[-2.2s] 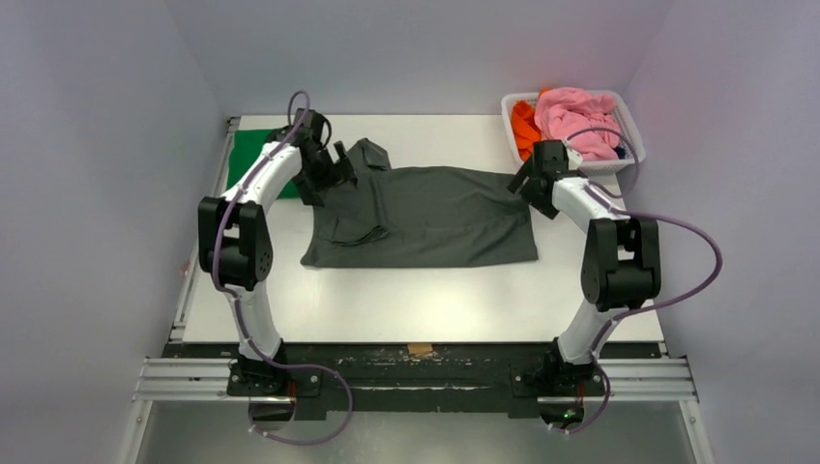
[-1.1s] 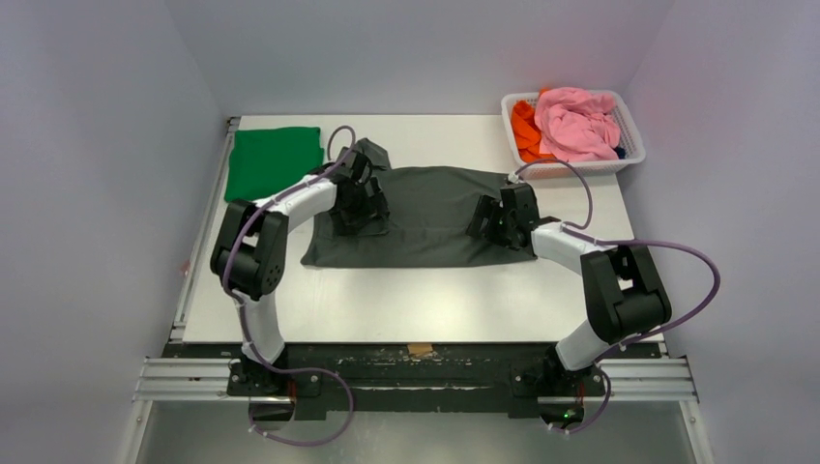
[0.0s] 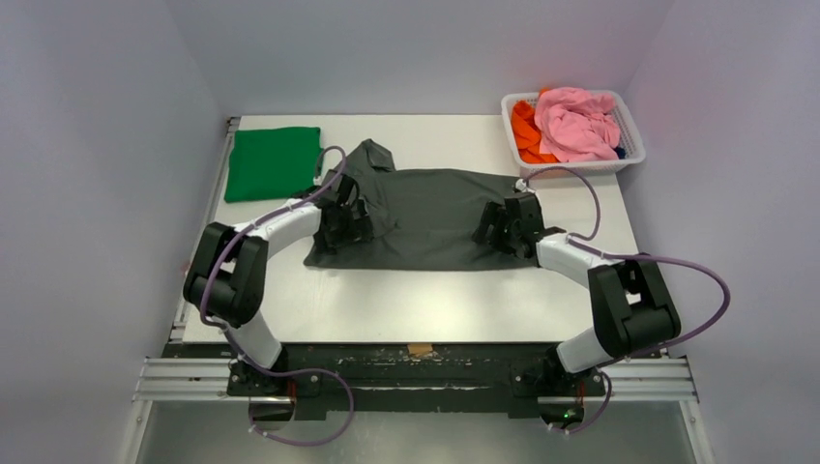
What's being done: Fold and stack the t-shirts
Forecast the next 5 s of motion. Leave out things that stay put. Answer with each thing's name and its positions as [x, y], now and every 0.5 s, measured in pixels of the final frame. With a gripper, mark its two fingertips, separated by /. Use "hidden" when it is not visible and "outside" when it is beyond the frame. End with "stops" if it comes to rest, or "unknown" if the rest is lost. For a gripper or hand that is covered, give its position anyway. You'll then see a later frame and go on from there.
dark grey t-shirt: [419, 219] [419, 236] [423, 252] [424, 259] [424, 259] [423, 262] [419, 270] stops
robot's left gripper: [338, 251]/[370, 239] [336, 277]/[367, 263] [342, 312]/[372, 296] [332, 325]/[364, 310] [354, 282]/[387, 271] [351, 293]/[381, 279] [336, 289]/[370, 277] [347, 198]/[376, 186] [355, 188]/[367, 183] [359, 193]/[359, 193] [350, 193]/[350, 193]
robot's right gripper: [476, 237]/[501, 246] [482, 256]/[508, 266] [486, 274]/[511, 285] [494, 283]/[521, 297] [498, 250]/[526, 263] [505, 245]/[534, 259] [503, 241]/[531, 256] [501, 230]/[530, 244] [502, 231]/[532, 245] [507, 225]/[537, 239] [514, 201]/[532, 210]

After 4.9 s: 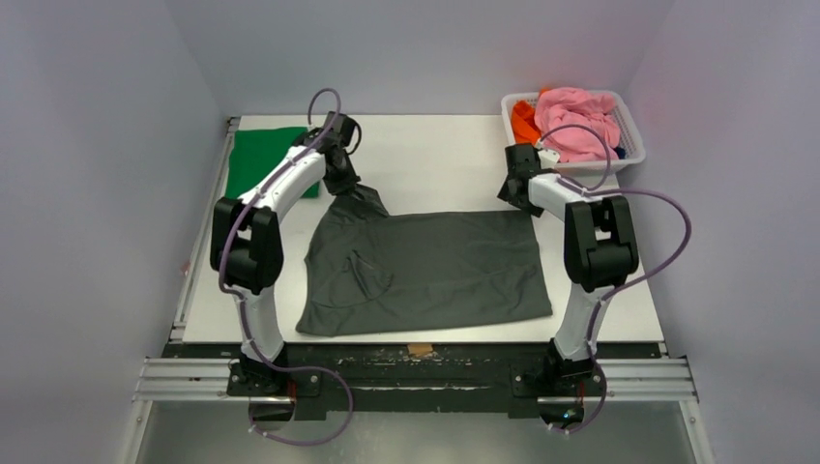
dark grey t-shirt: [419, 270] [419, 271] [421, 273] [426, 282] [427, 288] stops
robot's left gripper: [350, 193]/[350, 193] [351, 211]/[351, 211] [347, 223]/[347, 223] [339, 257]/[339, 257] [337, 299]/[337, 299] [326, 326]/[358, 318] [336, 309]/[373, 307] [320, 347]/[357, 346] [340, 341]/[376, 343] stops
robot's right gripper: [513, 199]/[533, 209] [523, 208]/[533, 213] [528, 208]/[528, 208] [531, 213]/[531, 213] [536, 229]/[537, 229] [543, 239]/[569, 254] [514, 220]/[541, 232] [503, 228]/[528, 238] [418, 267]/[435, 264] [377, 301]/[388, 298] [393, 307]/[398, 306]

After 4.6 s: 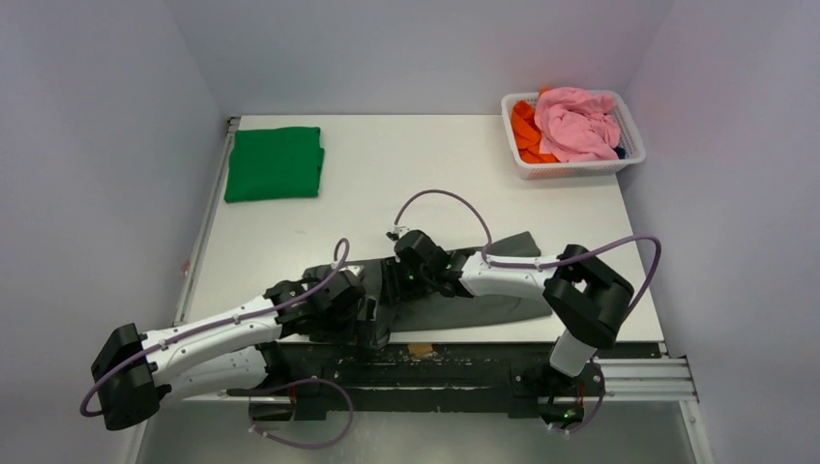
dark grey t-shirt: [423, 292] [423, 292] [423, 292] [423, 292] [423, 292] [422, 291] [421, 290] [420, 290] [420, 290] [422, 287] [433, 268]
robot's left gripper: [340, 341]/[376, 343] [333, 337]/[368, 339] [312, 321]/[349, 316] [331, 315]/[350, 309] [338, 310]/[338, 310] [331, 290]/[331, 290] [322, 263]/[322, 263] [305, 255]/[335, 242] [328, 280]/[362, 268] [353, 279]/[383, 263] [393, 206]/[419, 188]
robot's right gripper: [383, 301]/[394, 298] [395, 306]/[398, 305] [392, 306]/[398, 304] [393, 306]/[400, 304] [397, 305]/[397, 305] [395, 304]/[395, 304] [381, 284]/[383, 283] [386, 281]/[411, 276] [452, 238]/[486, 245] [461, 253]/[491, 262] [447, 268]/[476, 275]

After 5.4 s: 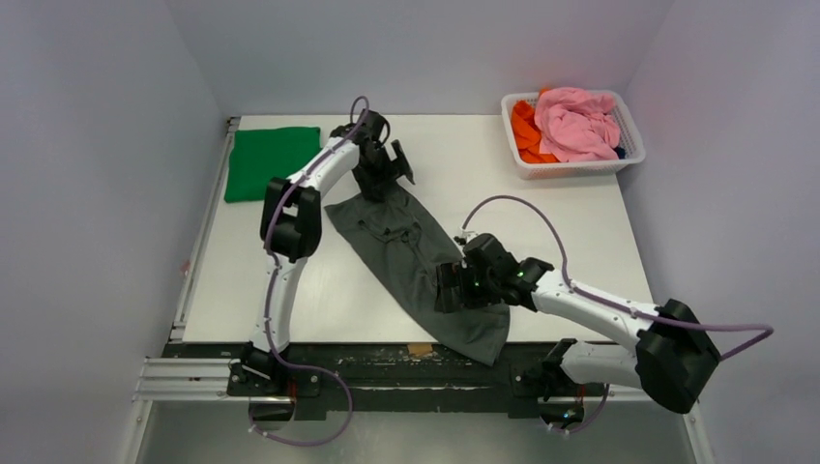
dark grey t-shirt: [424, 269] [424, 268] [425, 265] [432, 247] [451, 214] [451, 214] [451, 214] [451, 214] [443, 233] [443, 223] [441, 205]
robot's left gripper: [386, 199]/[413, 182] [326, 182]/[359, 165] [303, 286]/[335, 268] [303, 281]/[336, 264] [333, 260]/[364, 245] [400, 290]/[427, 286] [429, 301]/[436, 300] [430, 302]/[430, 302] [402, 328]/[402, 328] [413, 276]/[413, 276] [411, 214]/[411, 214]
robot's right gripper: [436, 307]/[467, 302] [405, 234]/[437, 224] [366, 223]/[392, 210] [399, 171]/[428, 175] [436, 134]/[459, 148] [439, 150]/[471, 157] [491, 261]/[512, 270] [495, 283]/[499, 285] [479, 328]/[479, 328] [469, 276]/[469, 276] [470, 212]/[470, 212]

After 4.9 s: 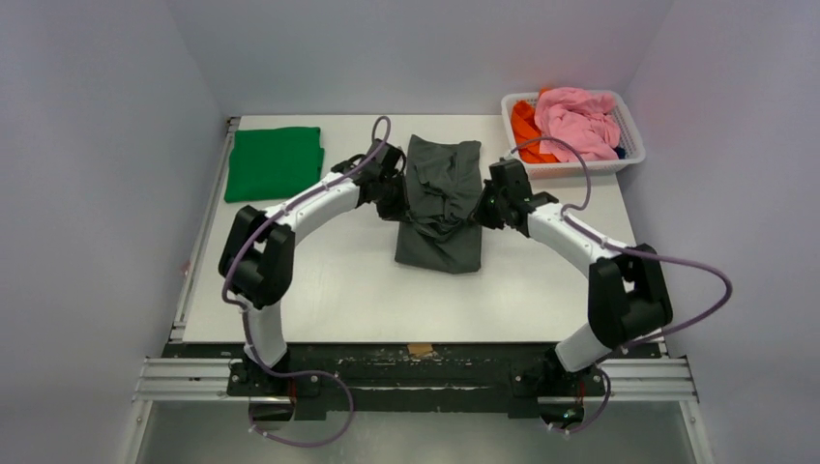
dark grey t-shirt: [441, 205] [441, 201] [441, 201] [439, 199] [439, 199] [439, 199] [437, 204] [420, 238] [409, 252] [410, 239] [410, 236]
robot's left gripper: [413, 219]/[413, 219] [402, 204]/[423, 197] [367, 224]/[399, 215] [353, 267]/[384, 256] [374, 250]/[398, 241] [403, 250]/[403, 250] [402, 251]/[402, 251] [383, 302]/[383, 302] [367, 273]/[367, 273] [370, 216]/[370, 216] [356, 213]/[381, 198]
robot's right gripper: [471, 218]/[471, 218] [471, 191]/[477, 195] [443, 196]/[466, 201] [403, 196]/[422, 198] [439, 184]/[461, 189] [472, 238]/[489, 244] [466, 255]/[469, 256] [458, 290]/[458, 290] [452, 265]/[452, 265] [450, 206]/[450, 206] [441, 187]/[455, 197]

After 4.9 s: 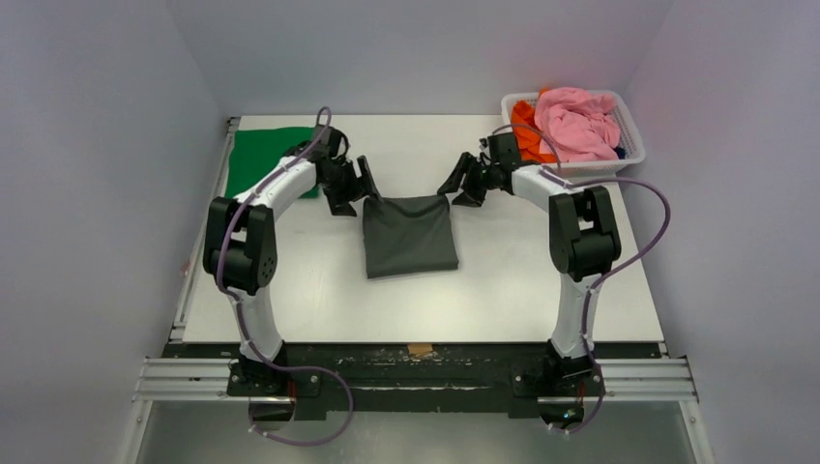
dark grey t-shirt: [410, 236] [410, 236] [411, 235] [403, 227] [359, 191] [324, 161] [302, 150] [287, 147] [280, 151] stops
robot's left gripper: [359, 213]/[381, 200] [351, 234]/[377, 220] [369, 238]/[381, 232] [375, 229]/[375, 229] [339, 173]/[339, 173] [307, 135]/[307, 135] [291, 125]/[291, 125] [265, 126]/[265, 126] [251, 135]/[251, 135] [227, 133]/[260, 132] [220, 115]/[259, 101]
robot's right gripper: [441, 191]/[452, 200] [455, 204]/[472, 212] [416, 211]/[429, 215] [425, 197]/[442, 200] [494, 200]/[526, 209] [501, 204]/[534, 215] [503, 208]/[536, 219] [502, 210]/[535, 221] [501, 215]/[534, 226] [502, 214]/[536, 225] [510, 214]/[544, 227]

